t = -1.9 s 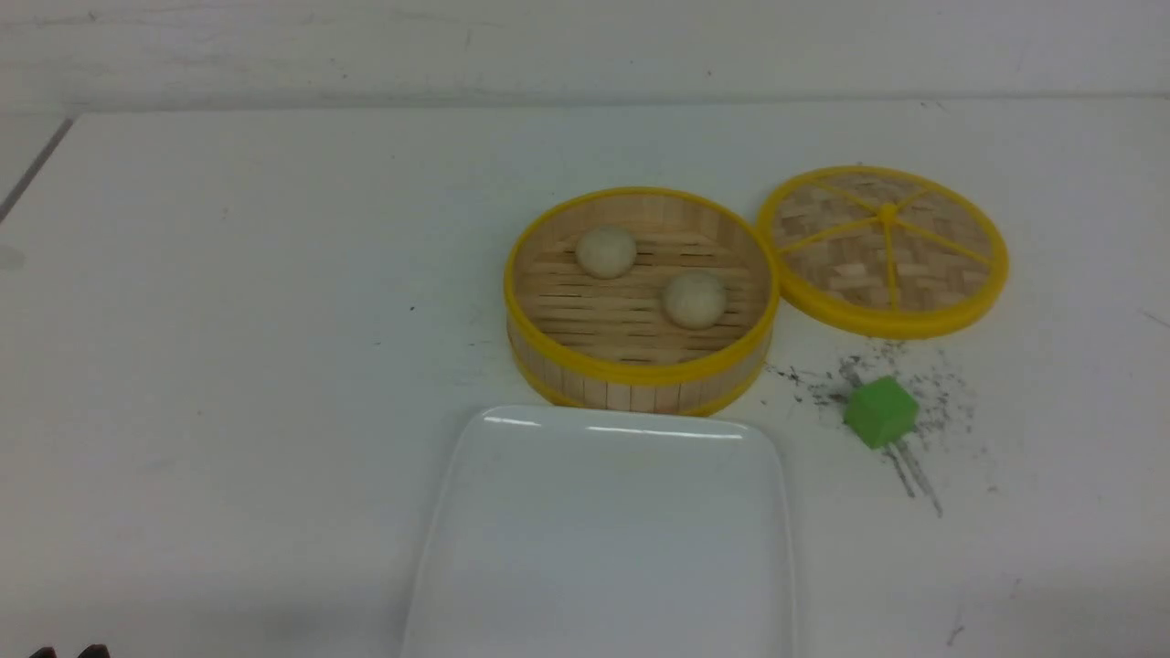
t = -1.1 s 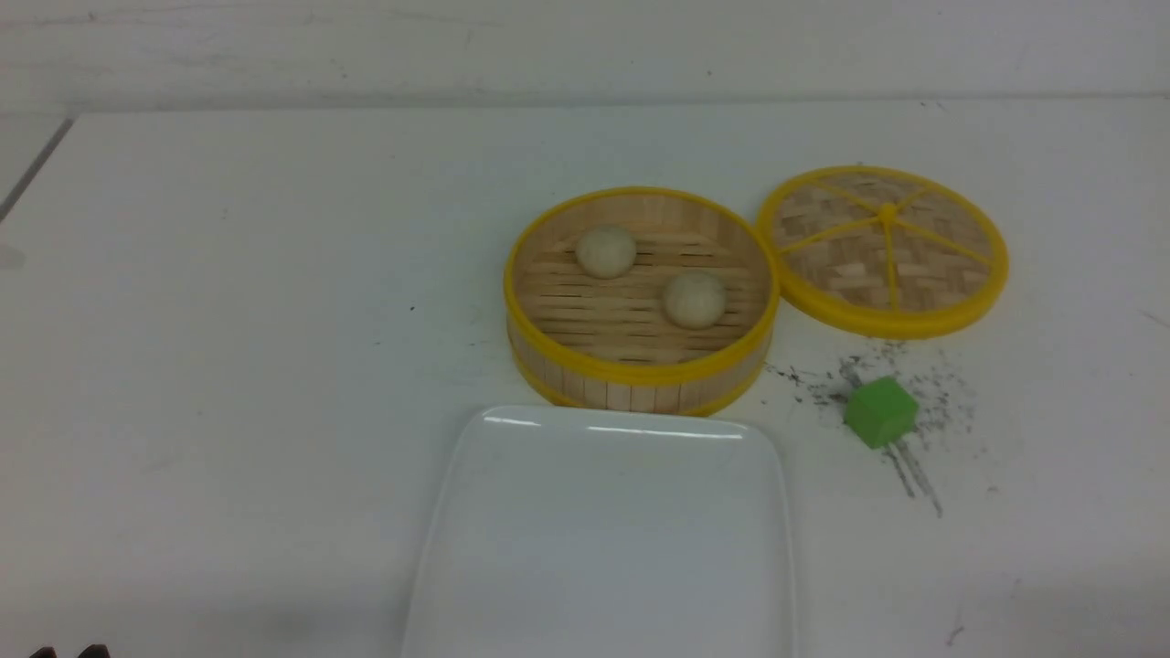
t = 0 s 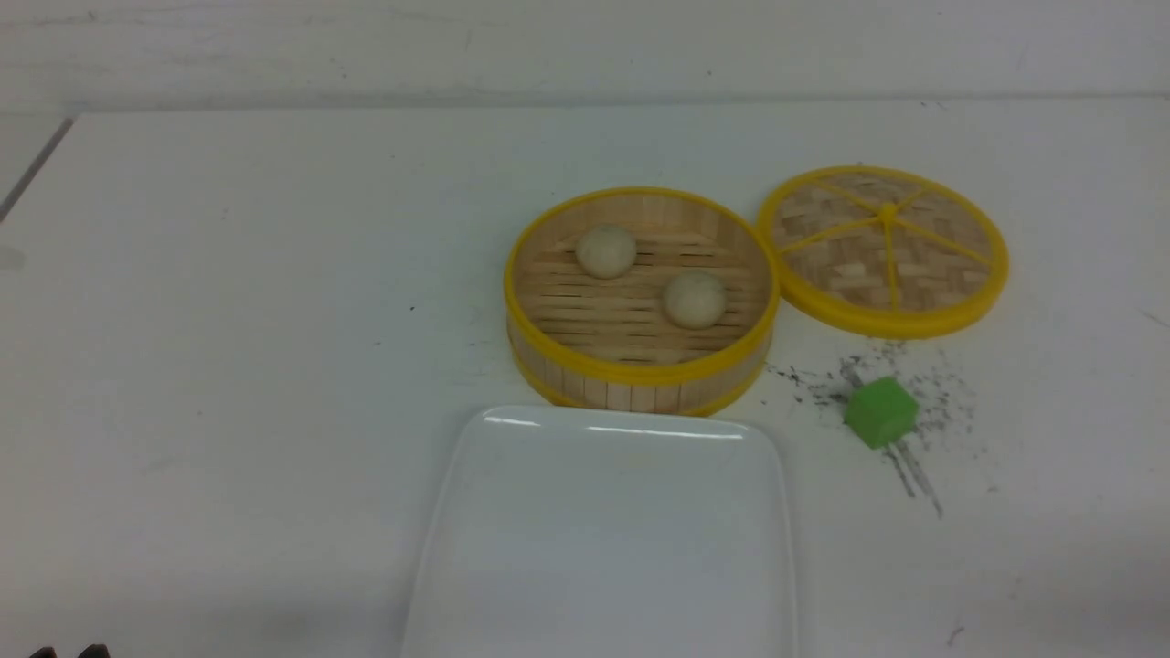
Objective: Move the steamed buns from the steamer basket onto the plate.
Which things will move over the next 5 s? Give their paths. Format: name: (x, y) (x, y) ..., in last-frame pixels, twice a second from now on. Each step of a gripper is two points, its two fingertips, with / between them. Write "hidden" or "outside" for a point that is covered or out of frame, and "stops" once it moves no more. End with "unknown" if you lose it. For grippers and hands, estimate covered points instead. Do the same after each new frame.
robot's left gripper: outside outside outside outside (99, 650)/(138, 639) (78, 566)/(75, 541) (67, 541)/(94, 530) outside/(42, 314) (68, 234)/(105, 222) (42, 221)/(82, 209) (42, 220)/(83, 210)
robot's right gripper: outside outside outside outside outside outside (1161, 54)/outside (1069, 70)/(1089, 55) (856, 150)/(873, 134) (755, 195)/(770, 183) (681, 298)/(693, 281)

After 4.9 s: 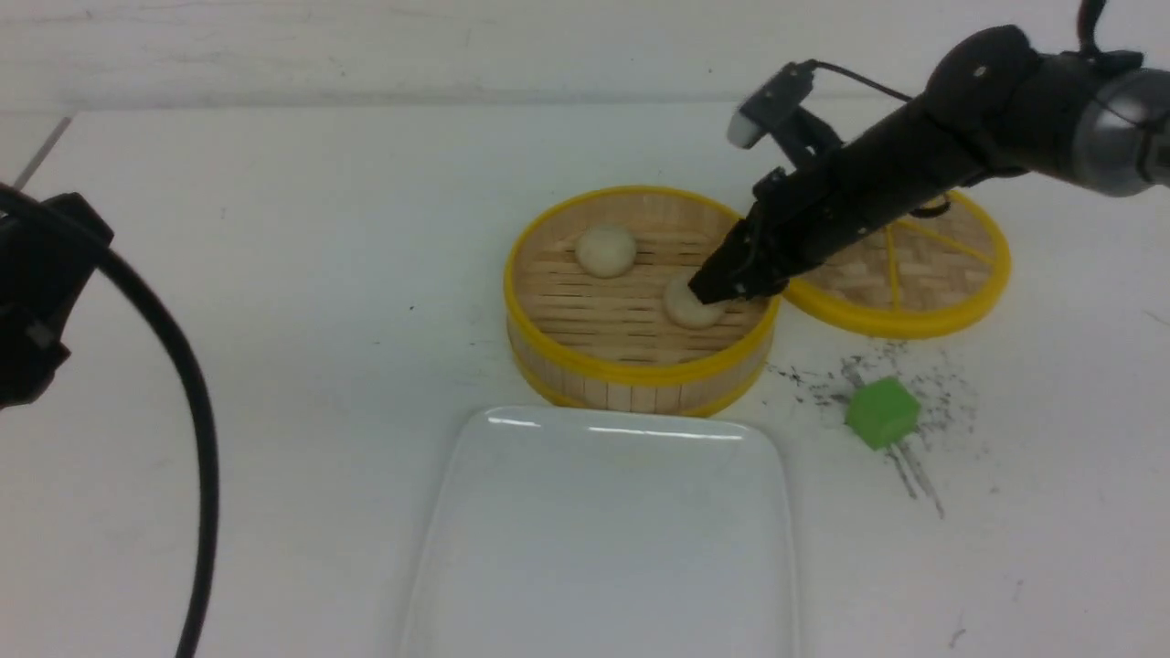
steamed bun: (695, 300) (695, 300) (694, 301) (702, 212) (711, 246) (717, 403) (723, 560) (725, 626) stops
robot's left gripper: (44, 221)/(85, 210) (44, 221)/(85, 211) (44, 221)/(85, 211) (42, 220)/(83, 210) (28, 217)/(70, 206) (32, 218)/(73, 207) (32, 218)/(74, 207) (38, 219)/(79, 209) (88, 232)/(128, 225) (240, 268)/(274, 264) (415, 171)/(439, 176)
robot's right gripper: (701, 289)/(713, 275) (689, 288)/(703, 271) (691, 307)/(698, 298) (697, 218)/(698, 218) (770, 177)/(770, 176) (741, 478)/(741, 477) (713, 586)/(714, 584) (722, 596)/(728, 576) (681, 409)/(716, 345) (1156, 40)/outside outside

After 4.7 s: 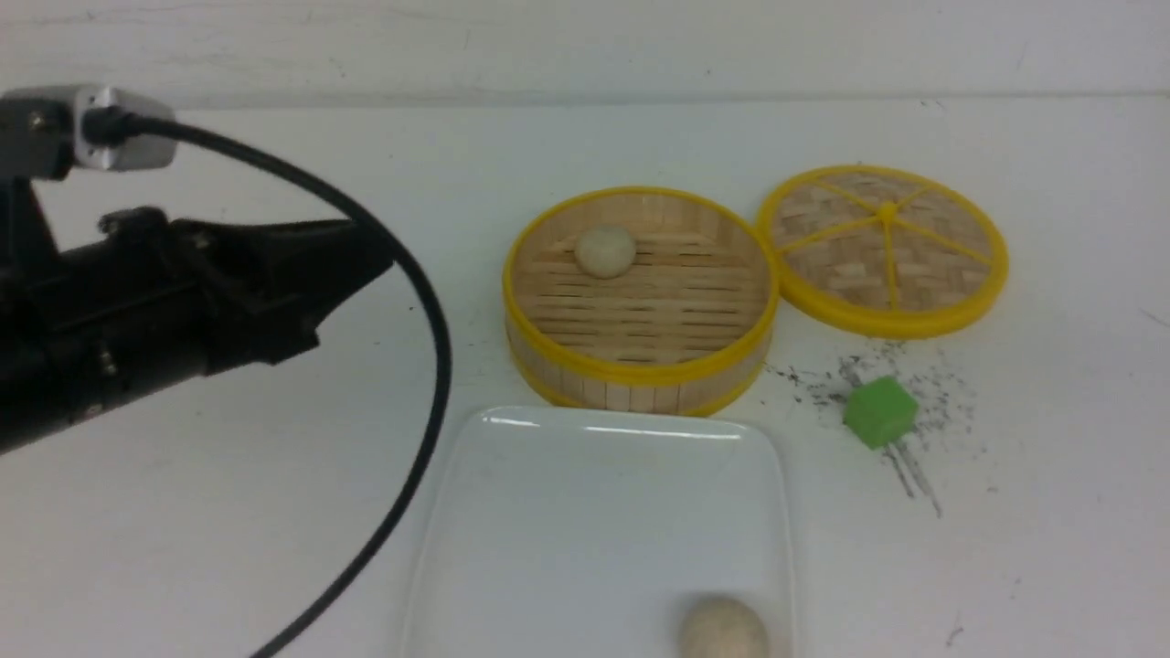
steamed bun: (605, 250) (605, 250) (605, 250) hidden hidden hidden (607, 247) (610, 250) (598, 237) (577, 268) (549, 502)
robot's left gripper: (346, 243)/(376, 248) (452, 155)/(472, 160) (554, 225)/(578, 232) (534, 221)/(577, 233) (607, 231)/(645, 250) (589, 232)/(628, 251) (595, 221)/(615, 231) (610, 229)/(612, 230) (614, 193)/(616, 195) (574, 218)/(576, 220) (559, 462)/(561, 464)

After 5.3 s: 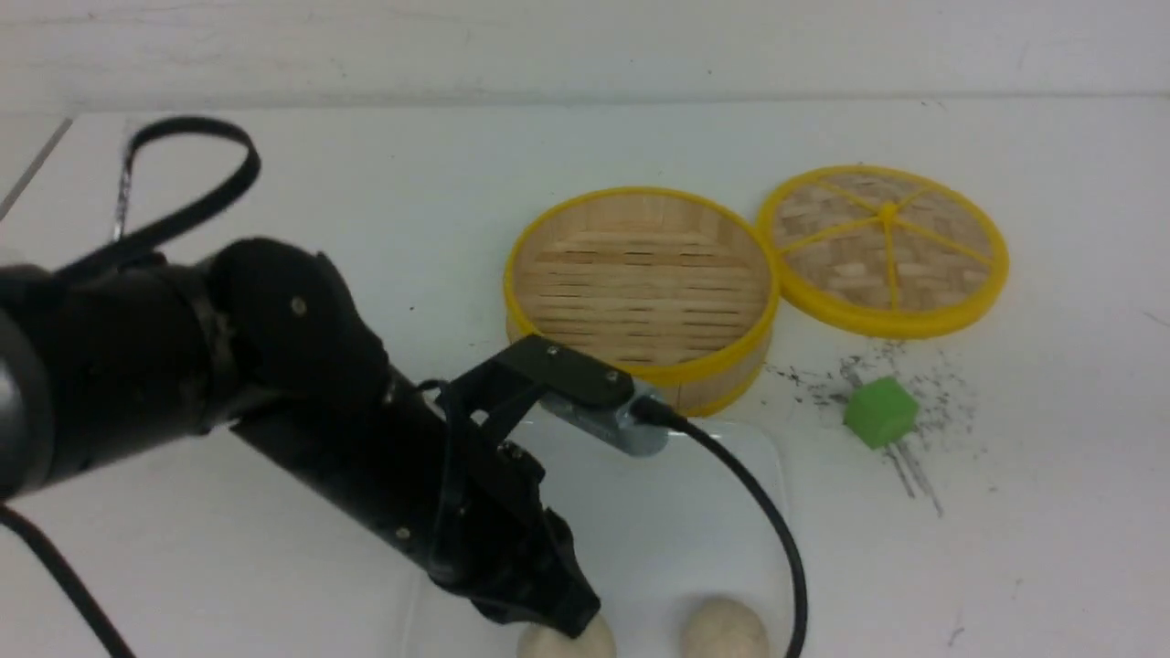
steamed bun: (567, 651) (558, 603) (547, 622) (542, 626) stops
robot's left gripper: (578, 606)/(581, 608) (569, 552)/(572, 555) (548, 590)/(556, 596) (572, 326)/(643, 373) outside outside (141, 302)/(191, 313) (44, 367)/(99, 373) outside outside/(15, 540) outside/(14, 538)

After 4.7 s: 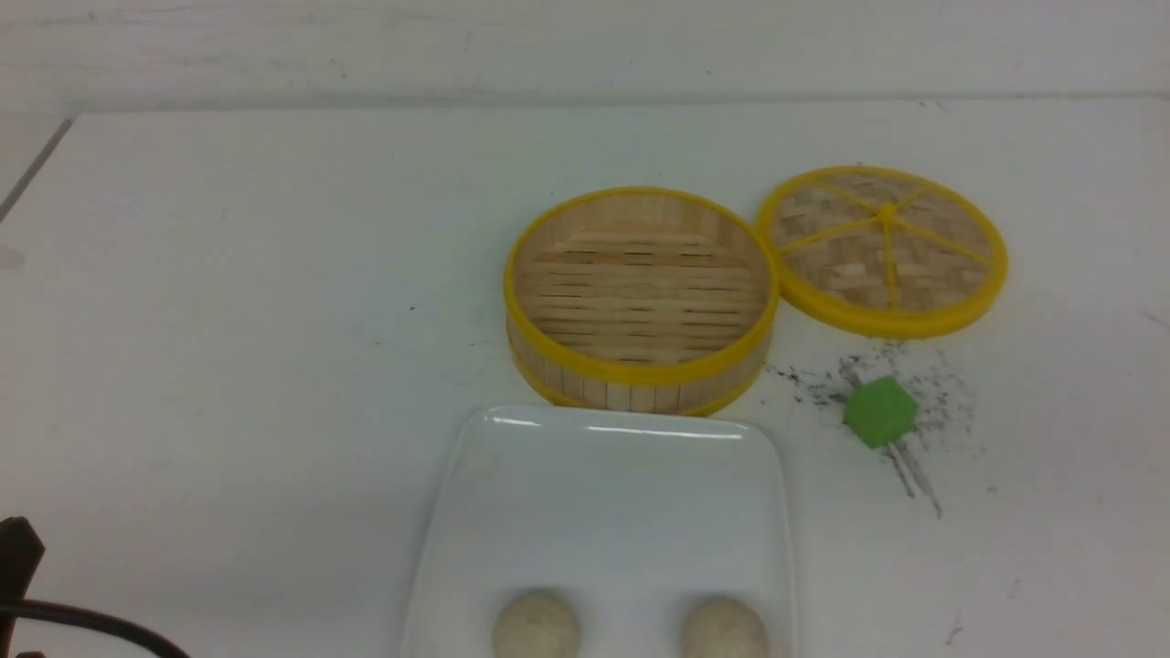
robot's left gripper: outside/(14, 538) outside/(13, 538) outside outside stops

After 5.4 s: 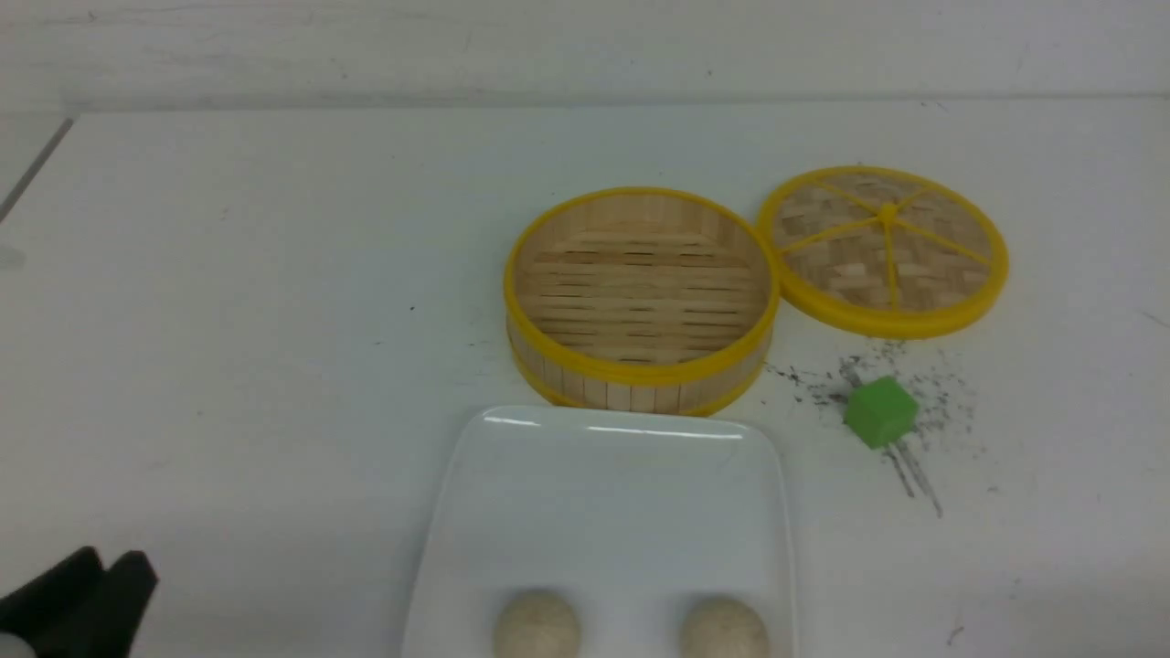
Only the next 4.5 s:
robot's left gripper: (81, 568)/(129, 573) (102, 579)/(147, 582) (91, 586)/(138, 588) outside outside outside outside outside stops

